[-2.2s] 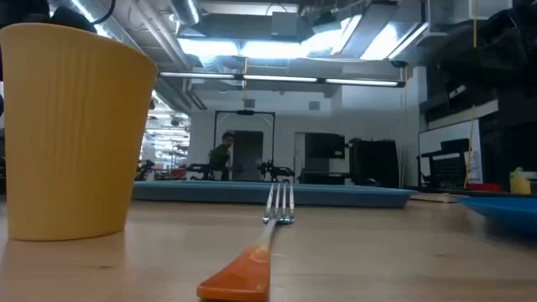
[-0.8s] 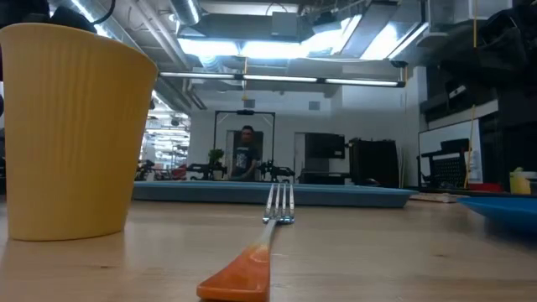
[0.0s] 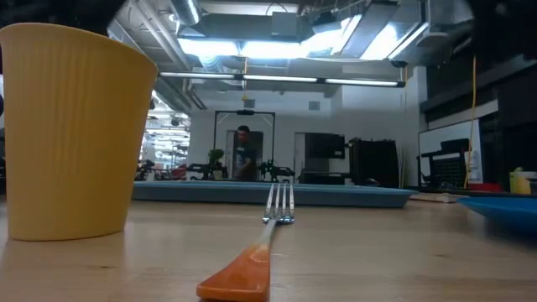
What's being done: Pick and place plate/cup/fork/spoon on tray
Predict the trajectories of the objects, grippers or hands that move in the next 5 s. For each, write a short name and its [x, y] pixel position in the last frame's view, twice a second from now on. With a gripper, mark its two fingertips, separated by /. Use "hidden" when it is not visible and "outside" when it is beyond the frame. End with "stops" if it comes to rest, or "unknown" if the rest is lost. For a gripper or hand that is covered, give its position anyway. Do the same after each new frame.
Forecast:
robot's right gripper: outside outside [447, 47]/[442, 51] [460, 105]/[457, 108] [473, 167]/[469, 167] [466, 169]/[462, 170] [469, 165]/[465, 167] [487, 167]/[475, 172] [516, 201]/[499, 206] [503, 200]/[487, 203] [511, 210]/[494, 213]

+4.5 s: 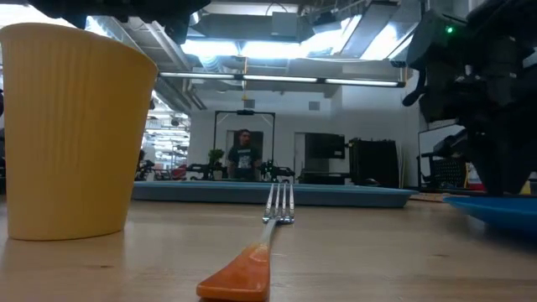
blue plate: [515, 214] [518, 215] [521, 215] [522, 216] [501, 193] [414, 112] [334, 100] [291, 145] [284, 164] [294, 174] [303, 182]
robot's right gripper: [503, 200]/[487, 203] [511, 210]/[494, 213] [522, 206]/[506, 211] [516, 219]/[502, 223] [499, 201]/[498, 202] [383, 77]/[383, 77] [333, 48]/[333, 48] [314, 117]/[314, 117] [308, 137]/[308, 137] [315, 144]/[318, 145] [314, 144]/[318, 146]

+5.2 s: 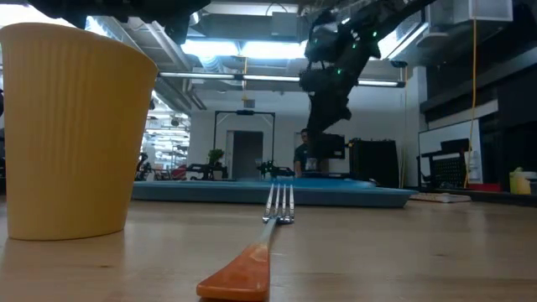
robot's left gripper: outside outside outside outside outside outside [207, 9]/[204, 5] [211, 18]/[209, 13] [211, 18]/[209, 14] outside outside
robot's right gripper: [306, 132]/[310, 135] [303, 101]/[304, 106] [346, 129]/[345, 132] [452, 120]/[447, 118] [487, 133]/[477, 139] [456, 116]/[440, 125] [444, 129]/[431, 132] [462, 141]/[446, 143] [476, 108]/[455, 113] [481, 93]/[460, 98] [482, 91]/[461, 99]

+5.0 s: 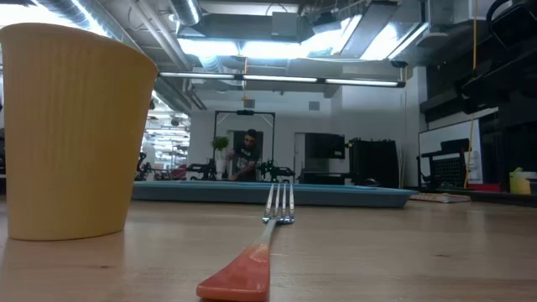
yellow cup: [74, 131] [74, 131] [74, 131] [74, 131] [74, 131] [67, 131] [77, 116] [186, 67] [232, 106] [218, 141] [209, 163]
robot's left gripper: outside [173, 10]/outside [150, 37]/[149, 17] [118, 73]/[116, 56] [112, 86]/[110, 72] [99, 111]/[95, 99] [97, 133]/[95, 126] [207, 64]/[207, 64] [225, 102]/[225, 102] [206, 144]/[206, 144] [201, 153]/[201, 153]
robot's right gripper: [482, 91]/[461, 99] [497, 99]/[474, 108] [501, 112]/[478, 120] [501, 113]/[478, 122] [502, 115]/[479, 123] [502, 117]/[480, 125] stops

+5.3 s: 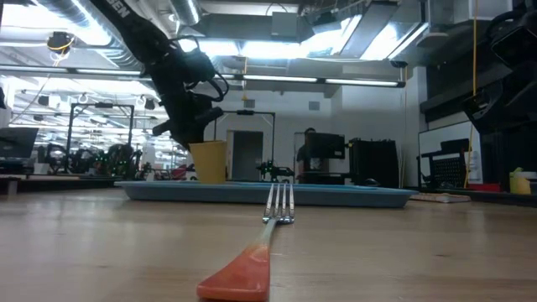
robot's left gripper: [200, 153]/[202, 153] [203, 146]/[208, 145] [203, 127]/[208, 125] [189, 87]/[191, 78] [39, 66]/[43, 56] outside outside outside outside outside outside

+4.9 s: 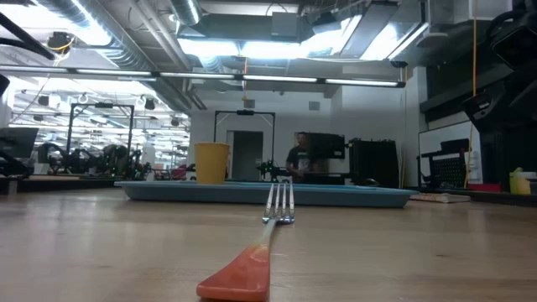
metal spoon: hidden hidden [35, 170] [118, 161] [177, 164] [172, 175] [171, 180] hidden hidden hidden hidden
robot's left gripper: outside outside outside [132, 165]/[132, 165] [186, 162]/[186, 162] [173, 168]/[173, 168] [170, 172]/[176, 172] [191, 157]/[197, 155] [140, 147]/[142, 142] [157, 124]/[154, 120] [154, 125]/[153, 121]
robot's right gripper: [507, 120]/[484, 128] [507, 119]/[484, 127] [507, 119]/[484, 128] [508, 120]/[484, 128] [525, 116]/[497, 124] [527, 117]/[498, 126] [535, 117]/[505, 126] outside/[508, 127] [529, 118]/[500, 127] [525, 114]/[497, 123] [523, 111]/[496, 121]

